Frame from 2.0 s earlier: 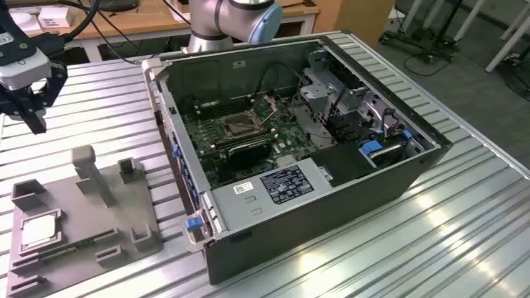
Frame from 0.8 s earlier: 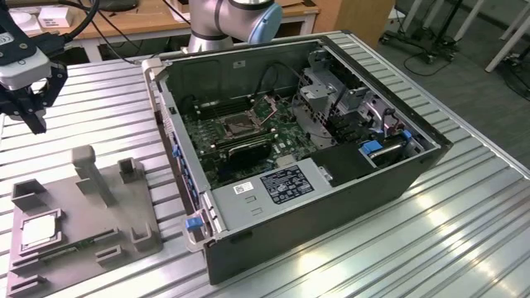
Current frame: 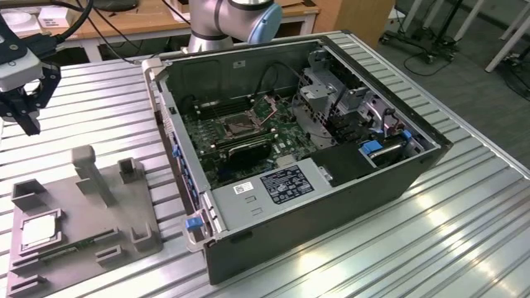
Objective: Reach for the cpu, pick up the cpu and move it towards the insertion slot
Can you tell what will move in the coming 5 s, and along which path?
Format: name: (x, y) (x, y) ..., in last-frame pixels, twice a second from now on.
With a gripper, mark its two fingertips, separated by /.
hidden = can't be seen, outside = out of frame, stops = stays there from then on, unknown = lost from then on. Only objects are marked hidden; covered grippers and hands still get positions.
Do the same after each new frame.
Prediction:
gripper: (37, 130)/(37, 131) (36, 131)/(35, 131) (34, 131)/(33, 132) (24, 135)/(24, 136) (10, 141)/(9, 141) outside outside outside (8, 159)/outside (20, 163)/outside (24, 162)/outside

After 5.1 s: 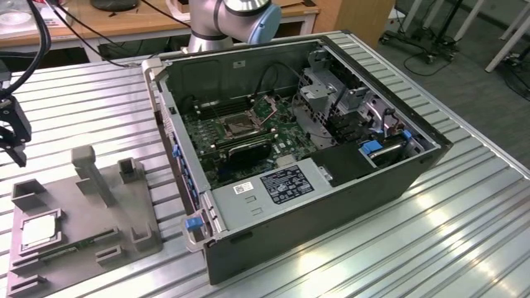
gripper: (24, 162)/outside (24, 162)/outside (26, 168)/outside (29, 177)/outside (32, 184)/outside (35, 190)/outside (38, 193)/outside (41, 196)/outside (44, 198)/outside (46, 199)/outside (49, 203)/outside

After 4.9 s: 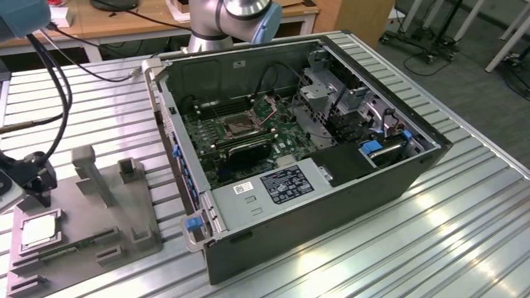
gripper: (48, 202)/outside (51, 206)/outside (53, 209)/(3, 224) (56, 211)/(6, 227) (56, 212)/(7, 227) (56, 211)/(7, 227) (58, 213)/(9, 229) (60, 216)/(12, 231) (62, 218)/(15, 233) (64, 220)/(17, 235) (65, 222)/(19, 237)

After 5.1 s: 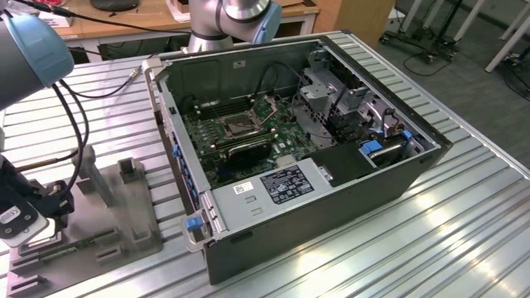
gripper: (65, 223)/(19, 237) (65, 223)/(19, 236) (64, 223)/(21, 236) (63, 225)/(22, 237) (64, 225)/(23, 237) (64, 225)/(24, 236) (62, 226)/(28, 236) (61, 226)/(29, 235) (61, 226)/(29, 235) (60, 225)/(28, 235) (58, 224)/(26, 233)

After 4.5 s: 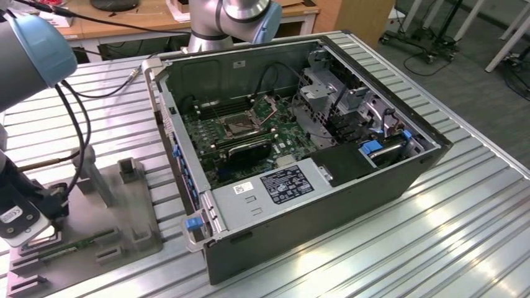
silver square CPU: (38, 228) (37, 227) (36, 226) (35, 225) (33, 224) (31, 222) (31, 222) (31, 221) (28, 219) (25, 217) (21, 214)
gripper: (60, 225)/(28, 235) (58, 224)/(26, 233) (58, 223)/(26, 233) (57, 223)/(25, 232) (55, 221)/(22, 230) (53, 219)/(20, 228) (53, 219)/(20, 228) (52, 218)/(19, 228) (51, 216)/(17, 226) (48, 214)/(14, 223) (45, 211)/(10, 220)

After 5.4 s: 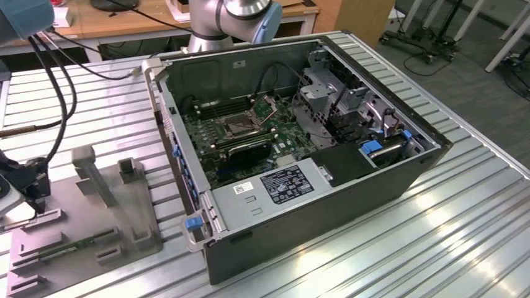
silver square CPU: (18, 211) (16, 209) (14, 207) (13, 206) (11, 205) (9, 203) (7, 200) stops
gripper: (42, 208)/(7, 218) (39, 205)/(2, 215) (37, 203)/(0, 213) (37, 203)/outside (36, 202)/outside (34, 200)/outside (31, 198)/outside (29, 195)/outside stops

